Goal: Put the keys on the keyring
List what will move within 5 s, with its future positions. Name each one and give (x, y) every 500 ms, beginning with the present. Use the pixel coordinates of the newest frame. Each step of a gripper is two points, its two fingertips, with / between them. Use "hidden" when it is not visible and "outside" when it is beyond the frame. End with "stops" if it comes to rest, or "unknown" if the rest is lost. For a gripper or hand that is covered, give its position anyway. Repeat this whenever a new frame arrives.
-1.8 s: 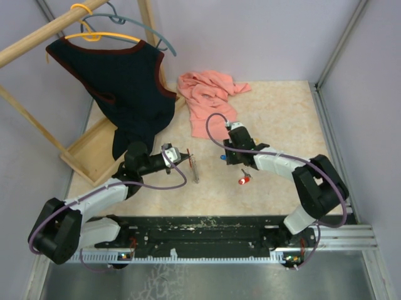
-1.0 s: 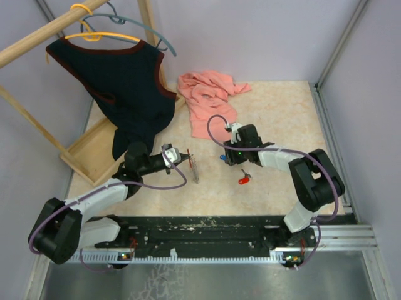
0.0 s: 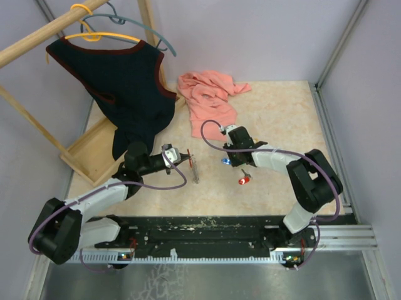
key with blue tag: (226, 161) (229, 164) (232, 169) (229, 169) (226, 166) (227, 166) (227, 166) (227, 166) (227, 166) (228, 166) (225, 164)
robot's right gripper: (232, 162)/(233, 161) (228, 161)/(229, 161) (234, 164)/(235, 164) (226, 164)/(227, 163) (219, 159)/(223, 157) (222, 159)/(225, 158) (222, 159)/(224, 159) (223, 160)/(224, 160) (222, 159)/(223, 159) (224, 163)/(224, 163) (219, 163)/(221, 161)

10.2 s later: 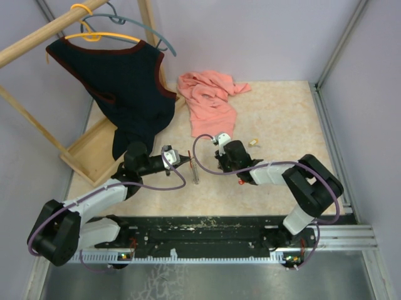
key with blue tag: (222, 165) (218, 164) (214, 162) hidden hidden hidden hidden hidden hidden hidden hidden
robot's right gripper: (220, 164)/(221, 163) (220, 164)/(220, 163) (217, 160)/(217, 159) (204, 160)/(204, 159) (203, 160)/(203, 160) (201, 163)/(201, 162) stops

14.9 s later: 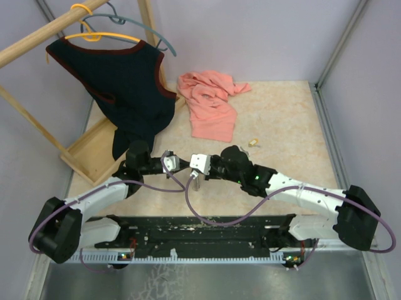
key with blue tag: hidden hidden hidden hidden hidden hidden hidden hidden hidden (230, 187) (224, 181)
robot's right gripper: (201, 163)/(201, 163) (200, 163)/(200, 163) (200, 163)/(200, 162) (199, 163)/(200, 162) (198, 164)/(198, 163) (197, 165)/(198, 164) (196, 167)/(196, 166) (199, 167)/(199, 167) (217, 173)/(217, 173) (227, 181)/(227, 180) (223, 172)/(223, 172)

